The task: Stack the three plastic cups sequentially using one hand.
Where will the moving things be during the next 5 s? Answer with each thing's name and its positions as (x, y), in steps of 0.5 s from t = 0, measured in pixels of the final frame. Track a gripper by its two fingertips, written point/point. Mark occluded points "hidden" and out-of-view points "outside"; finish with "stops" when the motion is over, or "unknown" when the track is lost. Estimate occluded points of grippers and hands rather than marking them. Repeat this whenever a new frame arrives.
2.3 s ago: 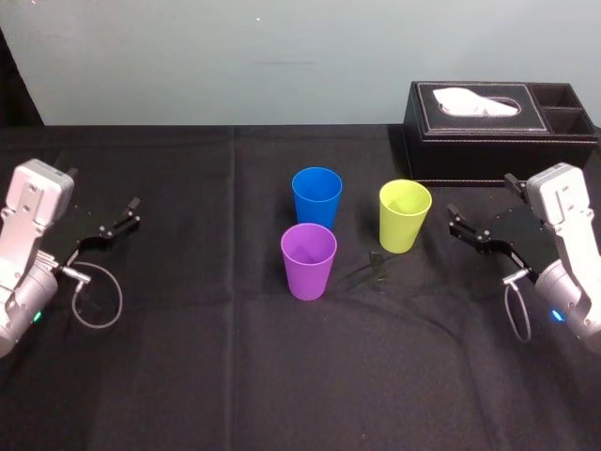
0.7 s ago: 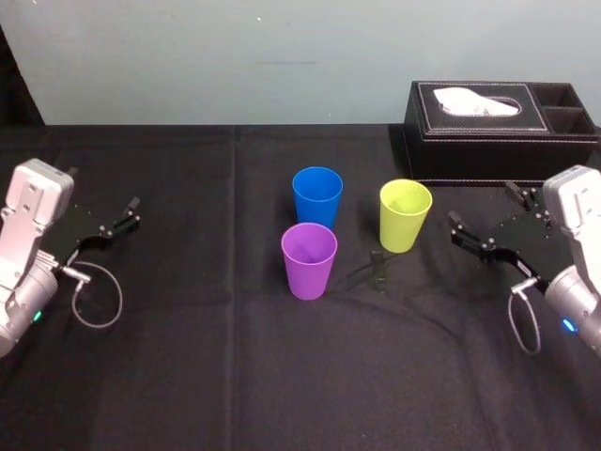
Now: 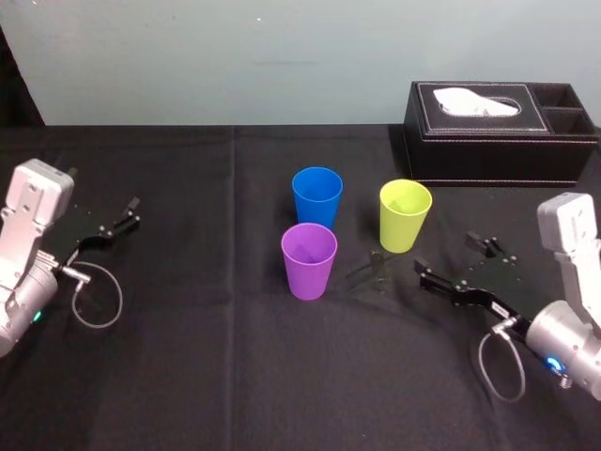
lime green plastic cup: (403, 215) (403, 215) (403, 215) (403, 215) (403, 215) (401, 215) (396, 203) (390, 185) (366, 133) (323, 134) (315, 145)
robot's right gripper: (416, 260)/(464, 238) (397, 247)/(445, 226) (386, 235)/(433, 215) (374, 226)/(421, 207) (374, 226)/(421, 207) (376, 225)/(419, 208) (380, 222)/(414, 209) (372, 202)/(405, 191) (345, 142)/(379, 129) (304, 145)/(336, 129) (296, 154)/(327, 139)

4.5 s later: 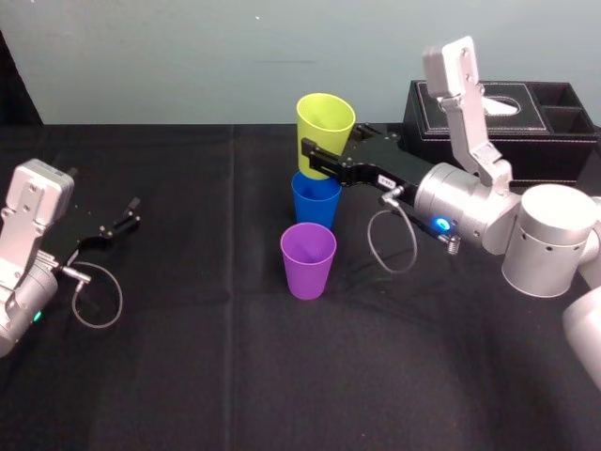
lime green plastic cup: (323, 134) (315, 145) (315, 154) (315, 163) (315, 180) (316, 195) stops
robot's right gripper: (304, 145)/(336, 129) (296, 154)/(327, 139) (298, 162)/(329, 147) (297, 173)/(328, 157) (297, 177)/(329, 160) (292, 179)/(335, 157) (298, 172)/(342, 149) (325, 207)/(366, 176) (337, 283)/(369, 244) (321, 302)/(353, 262) (306, 291)/(340, 255)

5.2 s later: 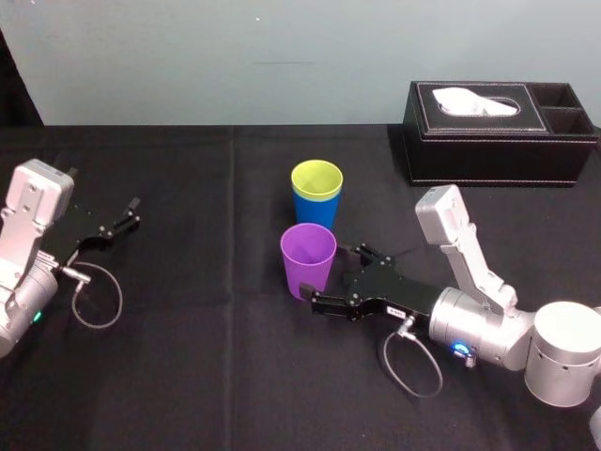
purple plastic cup: (308, 260) (308, 260) (308, 260) (308, 260) (307, 261) (309, 242) (303, 200) (300, 157) (308, 140) (315, 146) (316, 150)
robot's right gripper: (300, 286)/(334, 252) (287, 279)/(321, 247) (279, 276)/(315, 243) (278, 275)/(313, 243) (282, 270)/(308, 246) (283, 257)/(309, 233) (277, 211)/(304, 185) (269, 163)/(298, 140) (284, 144)/(314, 126) (290, 152)/(320, 134) (291, 156)/(321, 138)

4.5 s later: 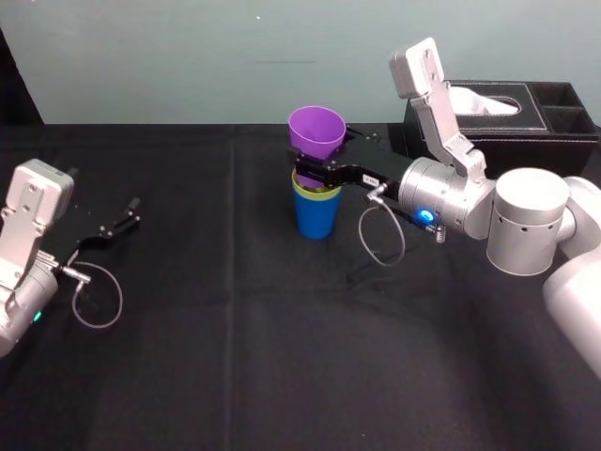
purple plastic cup: (315, 146) (316, 150) (318, 154) (317, 162) (316, 171) (316, 188) stops
robot's right gripper: (290, 152)/(320, 134) (291, 156)/(321, 138) (294, 160)/(323, 143) (292, 172)/(321, 154) (289, 173)/(322, 154) (286, 176)/(326, 152) (311, 148)/(355, 127) (374, 157)/(426, 148) (381, 193)/(433, 184) stops

